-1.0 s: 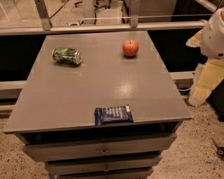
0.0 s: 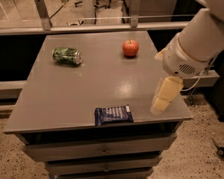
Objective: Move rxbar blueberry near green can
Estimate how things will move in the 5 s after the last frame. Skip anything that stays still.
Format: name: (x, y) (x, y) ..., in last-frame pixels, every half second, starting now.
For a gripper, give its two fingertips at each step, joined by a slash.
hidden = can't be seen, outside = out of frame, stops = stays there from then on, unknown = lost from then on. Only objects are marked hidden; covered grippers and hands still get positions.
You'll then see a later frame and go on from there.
blue rxbar snack bar: (114, 115) (114, 115) (114, 115) (114, 115) (114, 115) (114, 114) (114, 112) (117, 99) (121, 86) (120, 84) (117, 86)
robot gripper: (155, 112)/(156, 57) (132, 118)/(136, 66) (118, 127)/(124, 75) (112, 136)/(119, 84) (110, 133)/(116, 95) (109, 125)/(113, 104) (110, 115)/(112, 106) (113, 100)/(114, 94) (117, 85)/(118, 81) (116, 83)/(117, 79) (113, 85)/(114, 81)

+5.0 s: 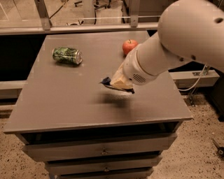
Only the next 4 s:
blue rxbar snack bar: (117, 86) (102, 76) (95, 70) (91, 68) (89, 67) stops
robot gripper: (113, 85)/(114, 81) (98, 75)/(99, 71) (91, 70)/(92, 67) (87, 68)/(88, 65) (84, 71)/(86, 61) (83, 75)/(85, 56) (86, 79)/(92, 50) (92, 84)/(103, 43) (98, 88)/(114, 36)

